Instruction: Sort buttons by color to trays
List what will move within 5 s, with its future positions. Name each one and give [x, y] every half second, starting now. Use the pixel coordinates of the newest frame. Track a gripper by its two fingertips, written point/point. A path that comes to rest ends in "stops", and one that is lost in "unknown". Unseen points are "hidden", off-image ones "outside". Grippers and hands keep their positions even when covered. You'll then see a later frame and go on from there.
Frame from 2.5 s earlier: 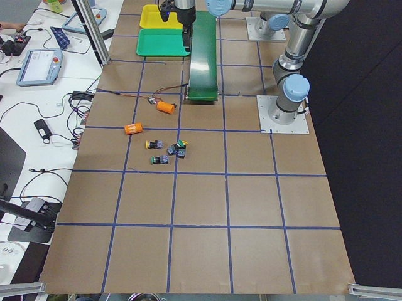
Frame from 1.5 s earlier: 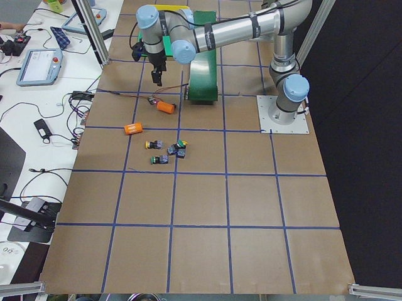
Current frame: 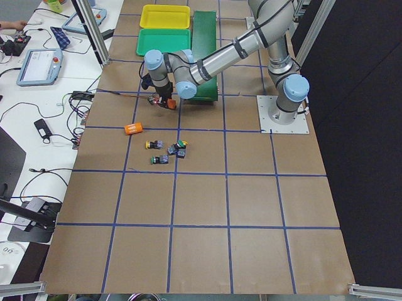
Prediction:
plain orange cylinder: [167, 103] [179, 96] [191, 89] [202, 82] [206, 77] [207, 75] [205, 73] [203, 71] [202, 70] stops
orange cylinder with white print: [133, 129] [133, 129] [133, 129] [133, 129] [133, 129] [133, 129] [133, 129] [133, 129] [138, 123] [155, 106] [174, 89]
robot's left gripper: [168, 107]/[171, 100] [183, 86]/[189, 80] [197, 84]/[203, 78] [195, 85]/[205, 75] [178, 90]/[185, 77] [149, 110]/[150, 94] [134, 129]/[134, 115] [137, 135]/[136, 121] [138, 131]/[138, 123] [154, 115]/[152, 107] [181, 88]/[177, 82]

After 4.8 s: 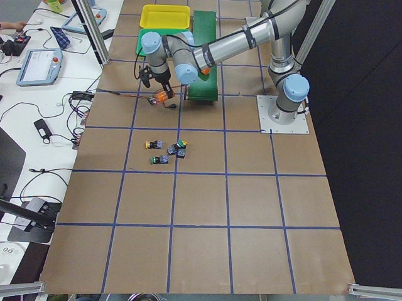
plain orange cylinder: [203, 68] [203, 65] [203, 63] [203, 61] [203, 59] [203, 58] [203, 56] [203, 54] [203, 52] hidden hidden
orange cylinder with white print: [165, 95] [189, 79] [199, 79] [203, 79] [202, 75] [202, 73] [202, 71] [203, 69] [203, 67] hidden hidden
green push button: [175, 147] [175, 147] [175, 147] [175, 147] [175, 147] [175, 147] [175, 147] [175, 146] [176, 136] [187, 104] [194, 90]
robot's left gripper: [170, 99]/[167, 92] [196, 80]/[191, 75] [207, 81]/[200, 76] [199, 89]/[190, 80] [185, 129]/[181, 116] [174, 153]/[172, 138] [173, 157]/[170, 143] [172, 155]/[171, 147] [172, 146]/[171, 139] [185, 110]/[182, 105] [196, 89]/[192, 85]

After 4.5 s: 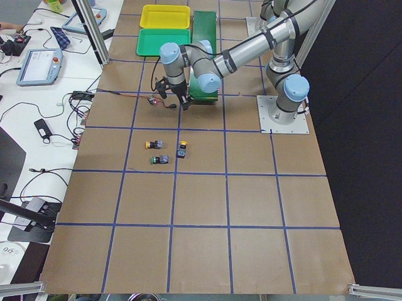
plain orange cylinder: hidden hidden [203, 47] [203, 45] [203, 43] [203, 41] [203, 39] [203, 37] [203, 36] stops
orange cylinder with white print: hidden hidden [203, 62] [203, 60] [203, 58] [203, 56] [204, 54] [204, 52] [204, 50] stops
green push button: [187, 102] [194, 90] [200, 78] hidden hidden [200, 73] [200, 72] [200, 69] [200, 67] hidden hidden
yellow push button: [182, 149] [182, 149] [182, 149] [182, 149] [182, 149] [182, 149] [183, 149] [186, 148] [188, 146] [190, 122] [193, 103]
robot's left gripper: [186, 109]/[183, 103] [197, 88]/[192, 85] [198, 87]/[190, 82] [191, 112]/[182, 102] [184, 147]/[179, 133] [183, 159]/[178, 144] [185, 160]/[180, 146] [187, 160]/[182, 145] [188, 153]/[185, 143] [191, 133]/[187, 125] [195, 101]/[189, 95]
robot's right gripper: outside outside outside outside outside outside outside outside [202, 5]/outside [200, 11]/outside [197, 10]/outside

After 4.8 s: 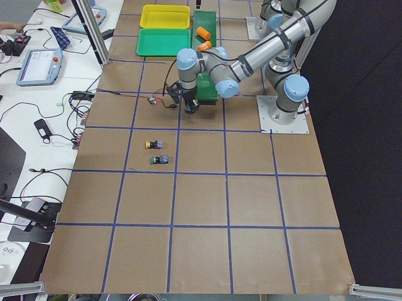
plain orange cylinder: [203, 33] [203, 31] [203, 30] [203, 28] [203, 26] [203, 24] [203, 23] [203, 21] [203, 19] stops
orange cylinder with white print: [204, 47] hidden hidden hidden hidden [205, 38] [205, 36] [205, 34] [205, 32] [205, 30] [205, 29]
green push button: hidden hidden [200, 59] [200, 58] [200, 56] [200, 54] [201, 51] [201, 49] hidden hidden hidden
yellow push button: [192, 107] [194, 97] [197, 87] [199, 81] [199, 78] [199, 75] [199, 73] [199, 71] [199, 69] [199, 68] hidden
yellow push button: [154, 145] [154, 145] [154, 145] [154, 145] [154, 145] [154, 145] [156, 141] [161, 132] [175, 110] [187, 93] [193, 89]
robot's left gripper: [193, 112]/[188, 105] [198, 91]/[192, 86] [204, 89]/[193, 83] [187, 107]/[178, 96] [163, 129]/[163, 116] [154, 147]/[158, 132] [156, 151]/[159, 139] [160, 142]/[161, 136] [179, 114]/[179, 107] [197, 91]/[197, 86] [201, 92]/[203, 84]
robot's right gripper: [198, 11]/outside [199, 13]/[199, 3] [199, 16]/[200, 7] [200, 16]/[199, 7] [203, 16]/[198, 8] [209, 13]/[197, 8] [210, 12]/[196, 10] [211, 14]/[197, 12] stops

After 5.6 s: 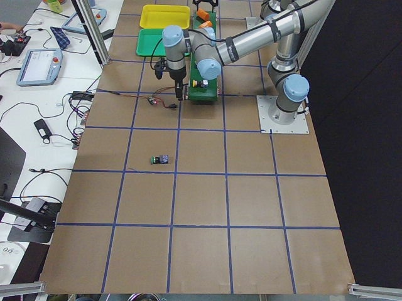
orange cylinder with white print: [205, 26] [205, 25] [205, 23] [205, 22] [205, 21] [205, 19] [205, 18] [205, 17] hidden hidden [205, 10]
green push button: hidden hidden [201, 36] [201, 35] [201, 34] [201, 32] hidden hidden hidden hidden [171, 19]
yellow push button: hidden hidden [199, 56] hidden hidden hidden hidden hidden hidden [199, 45] [199, 43]
yellow push button: [200, 83] [200, 81] [200, 78] hidden hidden hidden hidden hidden hidden [200, 63] [201, 61]
green push button: [160, 160] [160, 160] [160, 160] [164, 148] [171, 125] [179, 103] [189, 92] [196, 86] stops
robot's left gripper: [181, 100]/[181, 87] [169, 143]/[168, 127] [162, 166]/[163, 150] [163, 167]/[164, 155] [169, 146]/[169, 139] [183, 107]/[184, 101] [197, 92]/[197, 86] [199, 91]/[199, 85] [199, 91]/[200, 83] [190, 75]/[190, 62] [187, 55]/[188, 42]
robot's right gripper: [212, 15]/[198, 13] [212, 17]/[199, 15] [213, 20]/[199, 19] [213, 23]/[200, 21] [213, 25]/[200, 23] [211, 28]/[198, 26] [211, 30]/[198, 28] [206, 30]/[201, 30] [196, 23]/[190, 22] [188, 19]/[182, 18] [178, 21]/[173, 20]

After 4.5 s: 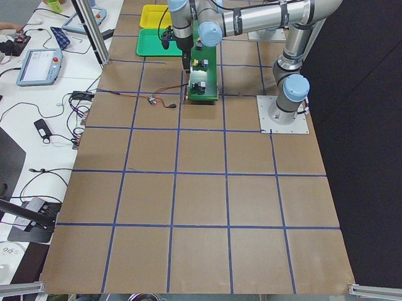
green push button: hidden [171, 19] [171, 24] [170, 30] [168, 32] [166, 34] stops
yellow push button: [199, 45] [199, 43] [199, 41] [199, 39] [199, 37] [200, 35] [200, 33] [200, 31] [200, 29] [200, 27] [200, 26]
yellow push button: [200, 63] [201, 61] [201, 59] [201, 56] [201, 54] [201, 52] [201, 50] [201, 48] [202, 46] [201, 44] [201, 43]
green push button: [198, 86] [198, 84] [198, 81] [198, 78] [198, 76] [198, 74] [198, 72] [198, 70] [199, 67] [199, 65] [199, 63]
robot's left gripper: [189, 74]/[190, 61] [187, 54]/[189, 41] [189, 52]/[191, 39] [192, 54]/[193, 41] stops
robot's right gripper: [188, 19]/[182, 18] [178, 21]/[172, 20] [176, 22]/[170, 22] [178, 22]/[168, 22] [180, 20]/[167, 20] [190, 18]/[177, 18] [206, 19]/[193, 19] [211, 20]/[198, 21] stops

